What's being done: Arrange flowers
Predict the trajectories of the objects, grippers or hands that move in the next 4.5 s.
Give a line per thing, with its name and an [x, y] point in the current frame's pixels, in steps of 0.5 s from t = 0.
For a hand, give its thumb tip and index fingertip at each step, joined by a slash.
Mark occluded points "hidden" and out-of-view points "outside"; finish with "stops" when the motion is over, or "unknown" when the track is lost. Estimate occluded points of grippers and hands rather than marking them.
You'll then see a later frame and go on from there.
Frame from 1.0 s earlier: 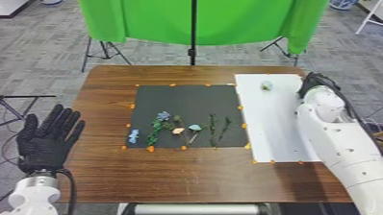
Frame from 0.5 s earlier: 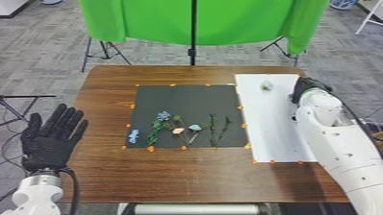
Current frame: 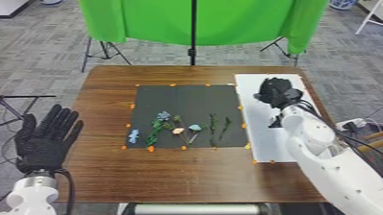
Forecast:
pale blue rose: hidden [266, 86] hidden hidden hidden [265, 91] [253, 102] [235, 123] [230, 127] [230, 127]
left hand: [29, 115]/[57, 106] [29, 113]/[58, 104] [31, 114]/[59, 105] [32, 115]/[60, 106] [34, 116]/[62, 107] [39, 111]/[66, 102] [39, 111]/[66, 103] [39, 114]/[66, 105] [37, 115]/[64, 107] [30, 113]/[58, 104]
right hand: [256, 96]/[262, 90] [227, 108]/[228, 100] [231, 104]/[230, 92] [243, 97]/[242, 80] [254, 91]/[254, 73] [261, 95]/[262, 83] [249, 105]/[252, 97] [235, 127]/[234, 116] [235, 131]/[233, 120] [263, 100]/[266, 89]

